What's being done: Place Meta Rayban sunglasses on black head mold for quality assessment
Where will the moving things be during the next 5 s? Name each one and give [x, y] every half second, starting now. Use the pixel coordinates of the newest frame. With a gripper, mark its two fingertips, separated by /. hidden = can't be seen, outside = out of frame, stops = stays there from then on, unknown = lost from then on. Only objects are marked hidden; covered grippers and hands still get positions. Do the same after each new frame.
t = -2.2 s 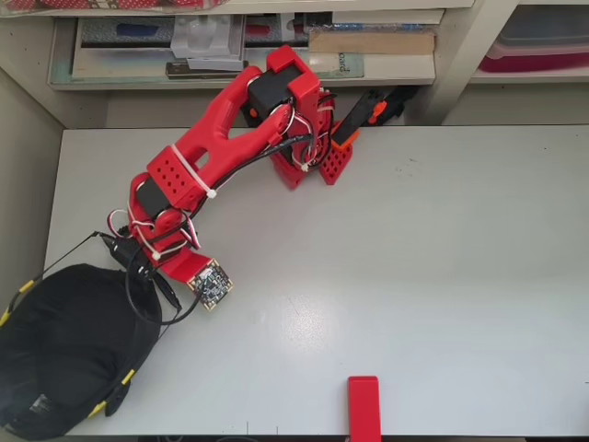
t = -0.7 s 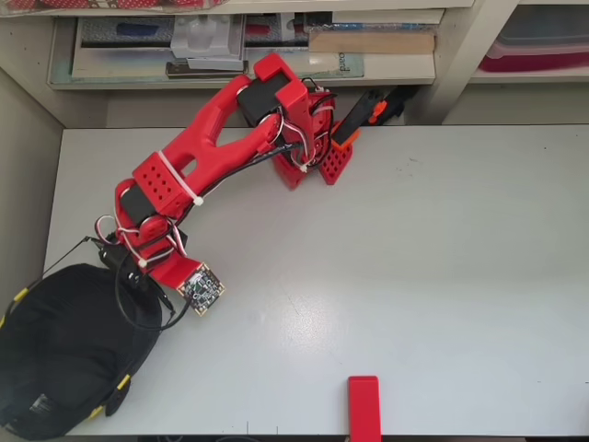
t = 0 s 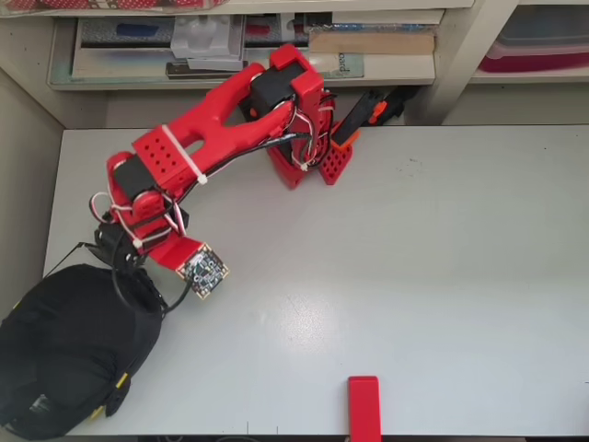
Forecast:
gripper: [131, 269]/[147, 253] [137, 260]/[153, 245] [143, 250]/[158, 237] [142, 255]/[158, 240] [134, 264]/[151, 248] [133, 271]/[149, 256] [131, 275]/[147, 259] [126, 275]/[141, 260] [120, 276]/[135, 261] [118, 278]/[132, 264] [118, 279]/[132, 265]

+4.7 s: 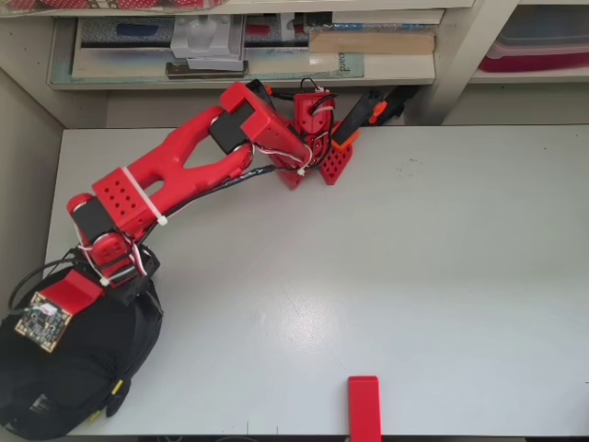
gripper: [118, 279]/[132, 265] [118, 279]/[132, 265] [123, 276]/[135, 264] [128, 273]/[138, 262] [127, 273]/[137, 262] [133, 264]/[143, 254] [131, 270]/[141, 260] [129, 275]/[139, 265] [126, 276]/[136, 266] [123, 278]/[133, 268] [120, 278]/[130, 268]

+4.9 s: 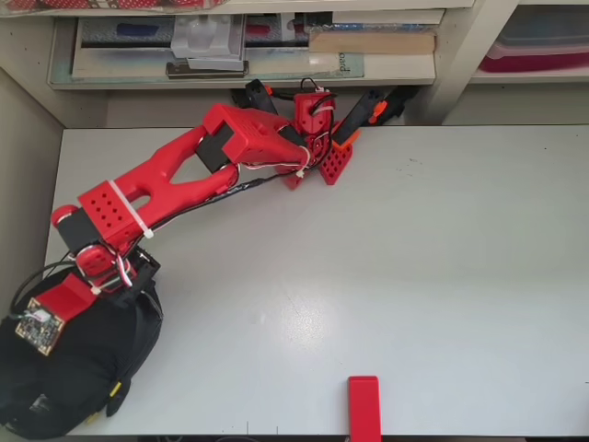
gripper: [121, 279]/[131, 269] [117, 276]/[128, 266] [114, 273]/[125, 263] [113, 272]/[123, 262] [114, 270]/[124, 260] [121, 265]/[132, 255] [122, 271]/[132, 261] [121, 274]/[132, 264] [122, 273]/[132, 263] stops

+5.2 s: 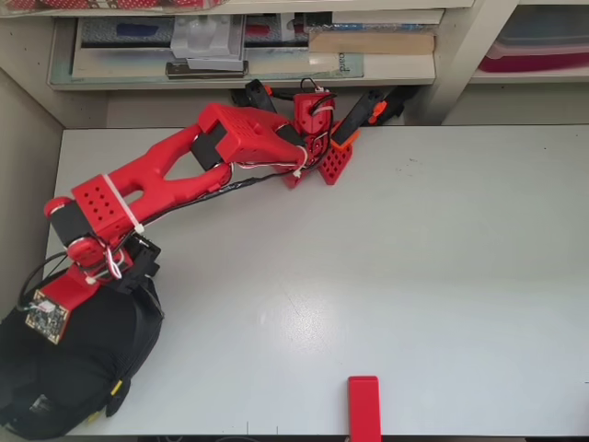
gripper: [126, 271]/[136, 261] [126, 271]/[136, 261] [122, 274]/[133, 263] [120, 274]/[130, 264] [117, 275]/[128, 265] [115, 275]/[125, 265] [114, 274]/[124, 264] [109, 273]/[120, 262] [114, 274]/[125, 264] [119, 275]/[130, 265] [120, 276]/[130, 266]

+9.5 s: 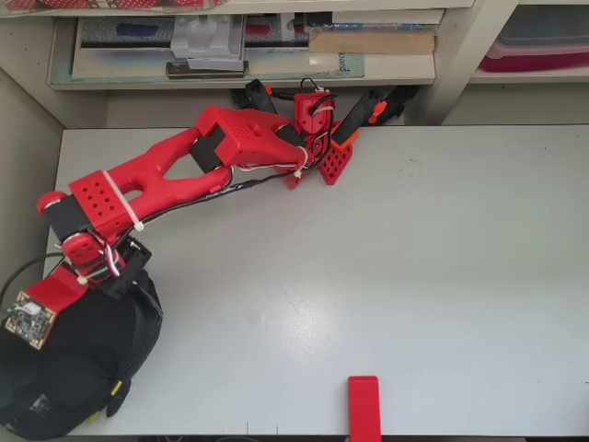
gripper: [112, 274]/[122, 264] [112, 277]/[122, 267] [112, 279]/[122, 269] [115, 278]/[125, 267] [122, 274]/[132, 264] [125, 271]/[135, 261] [116, 273]/[126, 262] [110, 274]/[121, 263] [112, 267]/[122, 257] [116, 263]/[126, 253] [119, 273]/[130, 263]

